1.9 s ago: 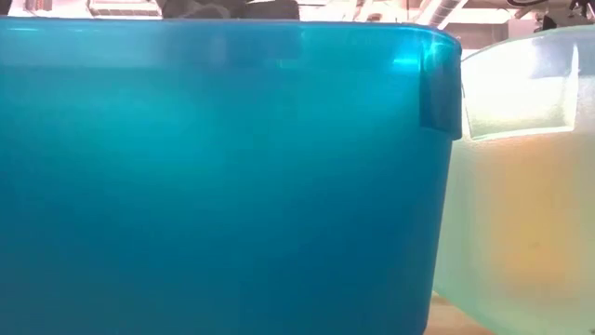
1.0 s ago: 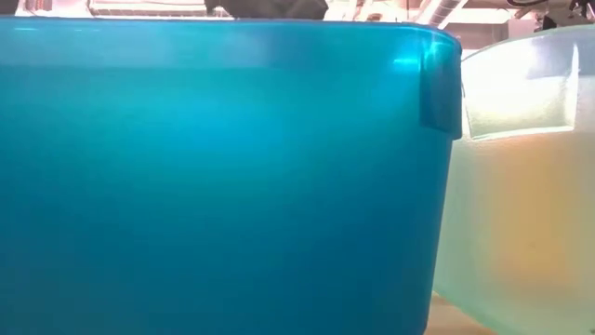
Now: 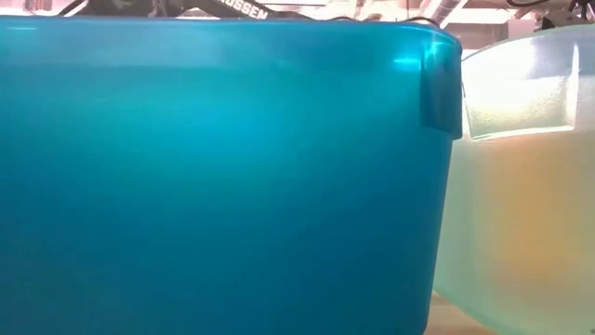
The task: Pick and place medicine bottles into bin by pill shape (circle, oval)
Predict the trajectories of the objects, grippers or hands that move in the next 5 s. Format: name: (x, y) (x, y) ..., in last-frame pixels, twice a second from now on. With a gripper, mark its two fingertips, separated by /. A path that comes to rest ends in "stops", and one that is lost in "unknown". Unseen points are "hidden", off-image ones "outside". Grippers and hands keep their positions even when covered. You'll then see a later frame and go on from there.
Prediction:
left gripper: outside outside outside outside outside outside outside outside outside (176, 66)/(220, 66) (156, 104)/(212, 104)

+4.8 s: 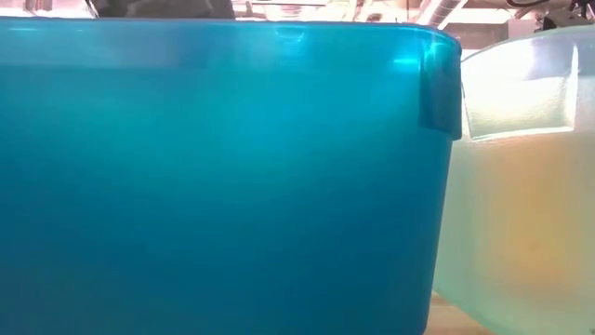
left gripper: (153, 102)/(209, 102) (161, 108)/(217, 108) (172, 107)/(225, 107) (208, 96)/(256, 96) (192, 99)/(242, 99) (169, 108)/(223, 108) (167, 117)/(223, 117) (167, 125)/(223, 125) (167, 130)/(220, 130) (164, 124)/(211, 124) (177, 94)/(222, 94)

